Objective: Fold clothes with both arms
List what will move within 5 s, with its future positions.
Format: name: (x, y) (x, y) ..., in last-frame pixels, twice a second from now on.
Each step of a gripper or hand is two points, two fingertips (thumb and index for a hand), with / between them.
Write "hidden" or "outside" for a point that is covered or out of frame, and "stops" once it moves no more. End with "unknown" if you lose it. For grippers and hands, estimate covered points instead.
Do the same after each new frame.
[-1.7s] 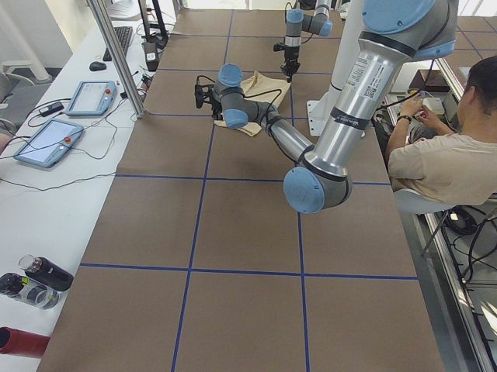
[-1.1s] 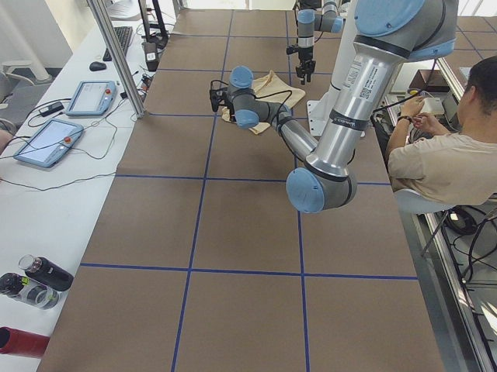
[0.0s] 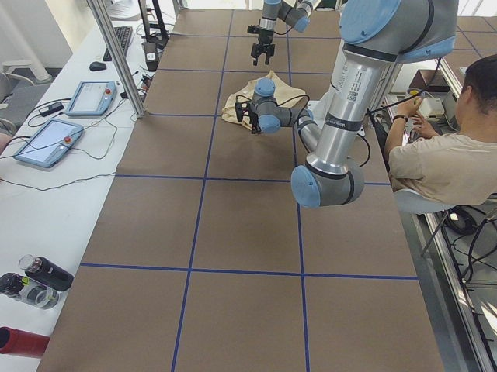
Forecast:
pale yellow garment: (263, 102) (263, 102) (263, 102) (263, 102) (263, 102) (263, 102) (263, 102) (257, 108) (249, 114) (241, 118) (239, 119)
robot's left gripper: (253, 133)/(251, 124) (254, 137)/(253, 129) (256, 133)/(254, 126) (256, 133)/(254, 126) (256, 135)/(254, 129) (255, 135)/(254, 131) (252, 132)/(252, 132) (231, 133)/(231, 133) (198, 131)/(198, 131) (180, 132)/(181, 124) (186, 134)/(187, 125)
robot's right gripper: (255, 66)/(266, 65) (252, 67)/(262, 65) (252, 68)/(262, 66) (251, 69)/(262, 67) (251, 69)/(261, 68) (251, 70)/(261, 68) (251, 70)/(261, 68) (250, 70)/(261, 68) (247, 70)/(258, 69) (244, 74)/(254, 74) (256, 92)/(265, 91)

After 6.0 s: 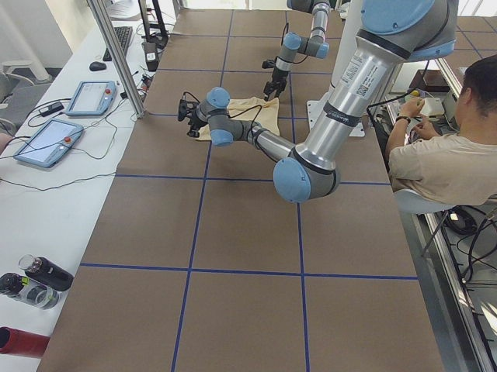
robot's left gripper: (189, 134)/(190, 125) (189, 134)/(190, 125) (190, 134)/(190, 125) (190, 134)/(191, 124) (215, 129)/(213, 119) (256, 132)/(252, 123) (280, 132)/(275, 124) (290, 135)/(285, 127) stops
robot's right gripper: (266, 102)/(275, 99) (269, 104)/(277, 101) (271, 104)/(276, 103) (273, 102)/(274, 102) (277, 98)/(277, 98) (283, 97)/(283, 96) stops

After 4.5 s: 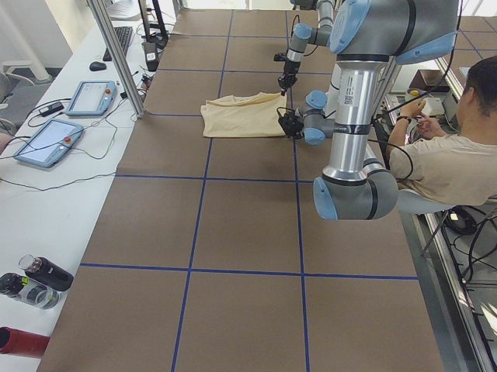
human hand on the left: (422, 106)/(426, 99) (423, 107)/(426, 100) (423, 107)/(427, 100) (424, 107)/(428, 100) (425, 107)/(428, 100) (424, 107)/(428, 100) (424, 106)/(427, 99) (425, 108)/(427, 101) (426, 110)/(427, 103) (428, 112)/(427, 105) (427, 115)/(426, 108)
robot's left gripper: (289, 137)/(285, 130) (288, 136)/(284, 130) (287, 135)/(284, 130) (286, 136)/(284, 131) (285, 131)/(285, 131) (290, 110)/(290, 110) (275, 102)/(275, 102) (248, 110)/(248, 109) (226, 117)/(226, 117) (217, 125)/(217, 125) (199, 134)/(197, 127)
robot's right gripper: (283, 96)/(283, 96) (283, 96)/(283, 96) (283, 96)/(283, 96) (283, 96)/(283, 96) (283, 95)/(283, 95) (288, 85)/(288, 85) (267, 80)/(268, 80) (240, 85)/(240, 85) (227, 90)/(227, 90) (219, 93)/(221, 93) (200, 88)/(208, 87)

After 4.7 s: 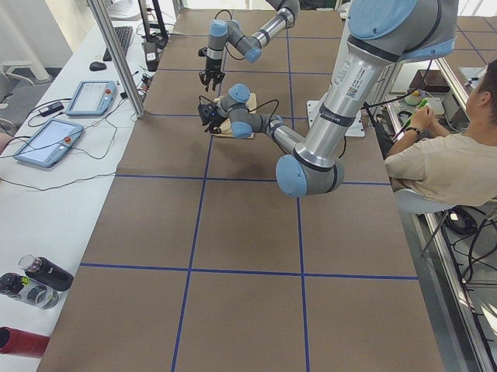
human hand on the left: (429, 113)/(427, 106) (425, 117)/(425, 110) (421, 121)/(422, 113) (418, 124)/(420, 116) outside outside outside outside outside outside outside
robot's left gripper: (207, 129)/(206, 127) (198, 133)/(196, 127) (199, 136)/(200, 129) (187, 164)/(191, 157) (167, 205)/(174, 197) (174, 208)/(182, 197) (177, 212)/(187, 196) (176, 216)/(190, 194) (176, 230)/(191, 207) (180, 236)/(193, 213) (181, 238)/(193, 215)
robot's right gripper: (209, 92)/(214, 91) (197, 86)/(209, 84) (203, 63)/(214, 60) (213, 29)/(219, 25) (228, 8)/(230, 3) (233, 6)/(234, 0) (234, 10)/(235, 4) stops

